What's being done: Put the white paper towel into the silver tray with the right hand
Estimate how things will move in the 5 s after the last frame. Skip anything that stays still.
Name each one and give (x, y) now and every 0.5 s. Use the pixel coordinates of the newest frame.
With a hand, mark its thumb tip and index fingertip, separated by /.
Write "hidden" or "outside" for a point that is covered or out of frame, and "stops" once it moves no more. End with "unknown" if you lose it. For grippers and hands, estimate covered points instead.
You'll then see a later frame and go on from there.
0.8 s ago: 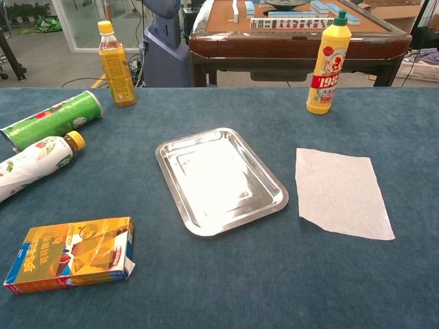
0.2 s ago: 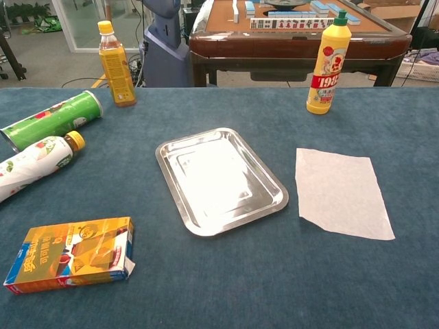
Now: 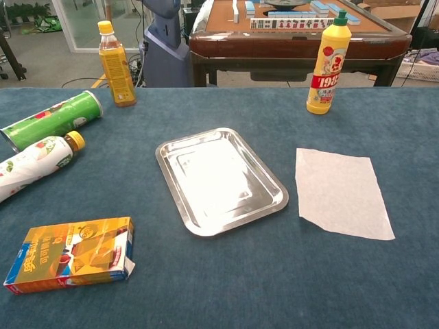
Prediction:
white paper towel: (340, 193) (340, 193) (340, 193) (340, 193) (339, 193) (333, 188) (326, 179) (317, 162) (274, 125) (254, 151) (235, 197)
five-fingered robot hand: outside (438, 212)/(392, 174) (415, 231)/(375, 197) (401, 234)/(364, 202) (391, 233)/(355, 204) (376, 222)/(347, 201) (362, 202)/(351, 193) (349, 170)/(349, 166) (295, 100)/(292, 94) (257, 143)/(253, 138) (276, 186)/(271, 182)

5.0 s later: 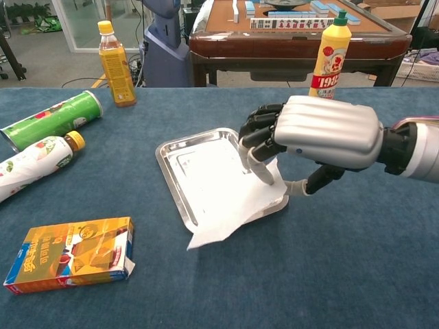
white paper towel: (235, 197) (228, 177) (223, 180) (221, 180) stops
five-fingered robot hand: (276, 186)/(271, 182) (270, 165)/(265, 162) (264, 173)/(261, 171) (265, 176)/(263, 174) (268, 177)/(264, 173) (270, 176)/(253, 166) (267, 172)/(237, 155) (264, 173)/(232, 153) (266, 164)/(232, 140) (271, 149)/(241, 124) (308, 114)/(291, 93)

